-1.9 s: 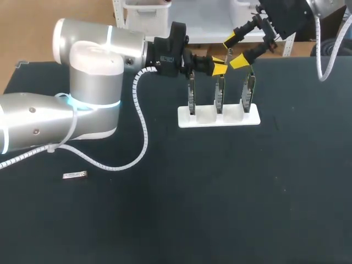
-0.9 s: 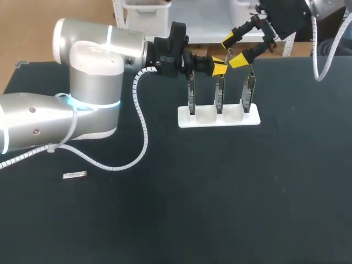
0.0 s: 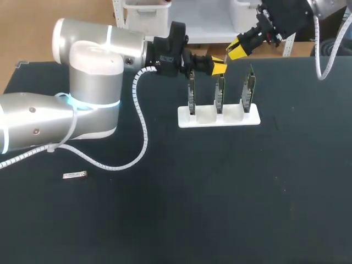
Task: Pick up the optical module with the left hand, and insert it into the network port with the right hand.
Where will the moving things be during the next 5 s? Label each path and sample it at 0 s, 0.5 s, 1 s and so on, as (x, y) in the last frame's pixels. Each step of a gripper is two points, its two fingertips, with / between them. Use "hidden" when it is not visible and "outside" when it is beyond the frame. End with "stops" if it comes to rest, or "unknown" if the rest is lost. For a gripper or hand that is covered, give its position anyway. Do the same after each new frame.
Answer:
robot's left gripper: (224, 66)/(225, 68) (224, 66)/(225, 68) (224, 66)/(225, 68) (224, 66)/(225, 68) (224, 66)/(225, 68) (224, 65)/(225, 67) (223, 62)/(227, 72) (221, 57)/(226, 75) (212, 59)/(215, 79) (212, 60)/(216, 79) (213, 59)/(218, 78)
robot's right gripper: (230, 55)/(229, 52) (231, 57)/(229, 50) (232, 62)/(225, 45) (230, 62)/(224, 45) (229, 60)/(224, 47) (227, 54)/(226, 51) (228, 53)/(227, 51) (228, 53)/(227, 51) (229, 54)/(228, 51) stops

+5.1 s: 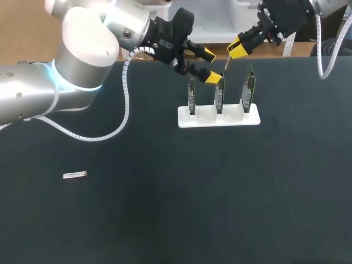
silver optical module: (228, 61) (229, 61) (228, 61) (227, 61) (225, 62) (225, 63) (226, 64) (225, 64) (219, 65) stops
robot's right gripper: (231, 54)/(230, 51) (231, 55)/(230, 52) (231, 55)/(230, 52) (229, 54)/(227, 52) (225, 57)/(224, 54) (225, 60)/(224, 57) (229, 58)/(228, 55) (226, 59)/(225, 56) (219, 60)/(219, 57) (222, 60)/(221, 57) (222, 62)/(221, 59)

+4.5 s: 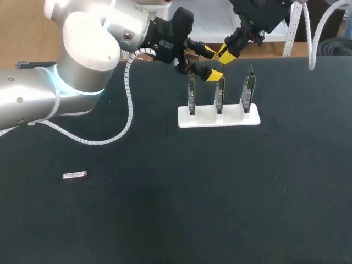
robot's right gripper: (222, 60)/(221, 57) (222, 62)/(221, 59) (221, 61)/(221, 58) (221, 62)/(221, 59) (223, 61)/(222, 58) (222, 61)/(221, 58) (222, 61)/(221, 58) (222, 62)/(221, 59) (222, 65)/(221, 61) (222, 66)/(221, 63) (222, 69)/(221, 64)

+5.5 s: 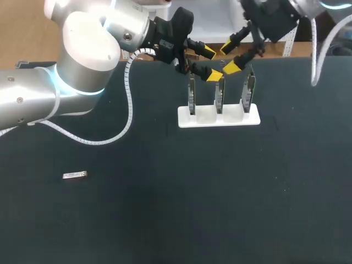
silver optical module: (222, 70) (222, 70) (222, 70) (222, 70) (222, 70) (222, 70) (222, 71) (222, 72) (222, 75) (222, 77) (221, 78)
robot's right gripper: (226, 70)/(224, 52) (244, 70)/(239, 52) (241, 60)/(240, 56) (233, 55)/(233, 55) (225, 57)/(225, 56) (220, 59)/(220, 58) (219, 58)/(219, 58) (220, 62)/(220, 61) (220, 64)/(220, 64) (219, 67)/(219, 67) (218, 69)/(218, 69)

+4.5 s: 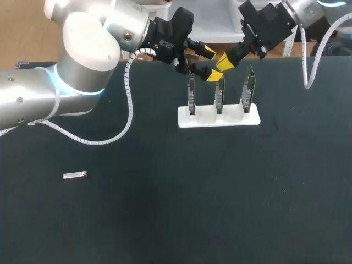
robot's right gripper: (219, 67)/(219, 67) (218, 69)/(218, 69) (218, 70)/(218, 69) (219, 71)/(218, 71) (218, 69)/(218, 69) (231, 55)/(231, 54) (256, 61)/(256, 61) (265, 62)/(265, 62) (267, 64)/(267, 64) stops

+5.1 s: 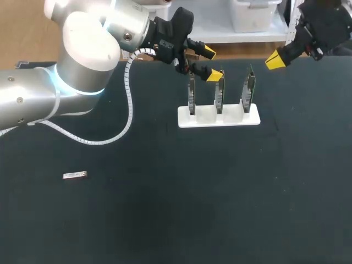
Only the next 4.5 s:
robot's left gripper: (213, 56)/(219, 76) (213, 56)/(219, 76) (213, 53)/(219, 74) (192, 25)/(200, 49) (131, 50)/(145, 74) (102, 73)/(117, 97) (108, 73)/(121, 97) (104, 79)/(115, 105) (78, 102)/(83, 130) (58, 116)/(65, 142)
robot's right gripper: (267, 65)/(267, 65) (270, 72)/(264, 59) (271, 75)/(263, 56) stops

